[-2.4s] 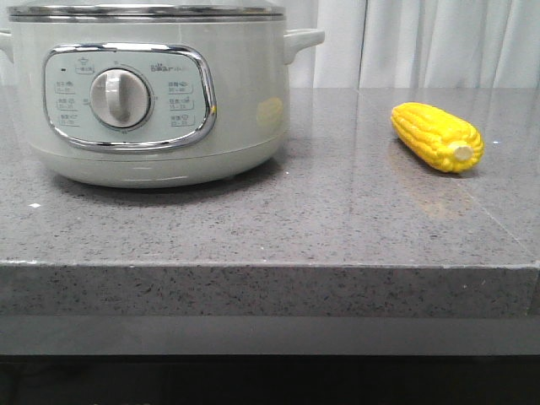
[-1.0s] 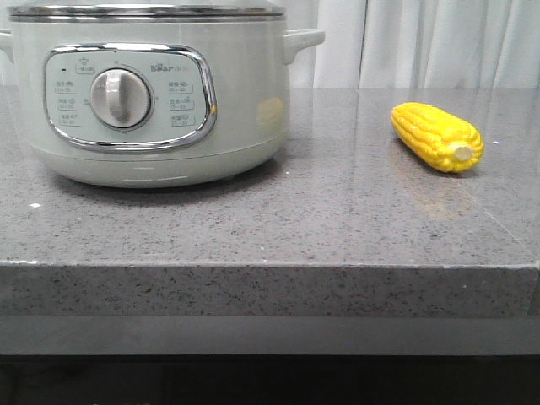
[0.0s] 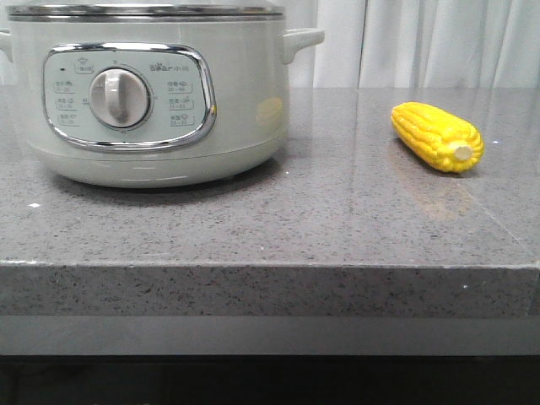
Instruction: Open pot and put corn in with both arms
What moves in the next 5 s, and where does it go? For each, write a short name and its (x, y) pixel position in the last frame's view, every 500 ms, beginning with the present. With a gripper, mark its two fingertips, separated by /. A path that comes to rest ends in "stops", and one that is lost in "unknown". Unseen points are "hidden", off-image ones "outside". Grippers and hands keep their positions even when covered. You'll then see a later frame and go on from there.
robot's right gripper: outside outside outside outside outside outside outside outside outside outside (440, 86)/(493, 93)

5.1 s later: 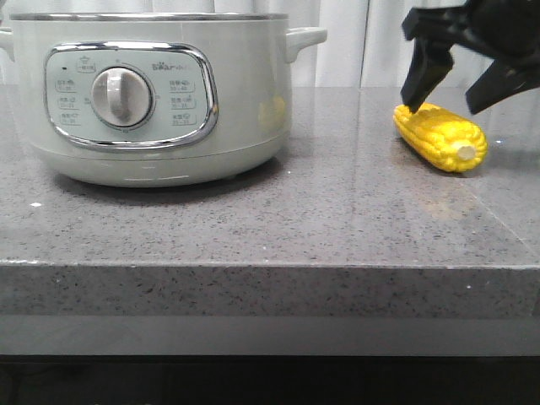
yellow corn cob: (440, 137) hidden hidden hidden (142, 19) hidden hidden hidden hidden hidden hidden
robot's right gripper: (430, 96)/(481, 104) (426, 118)/(465, 125) (424, 66)/(457, 72) outside (165, 19)/(200, 25) (161, 21)/(207, 29) (183, 7)/(205, 11) outside outside outside outside

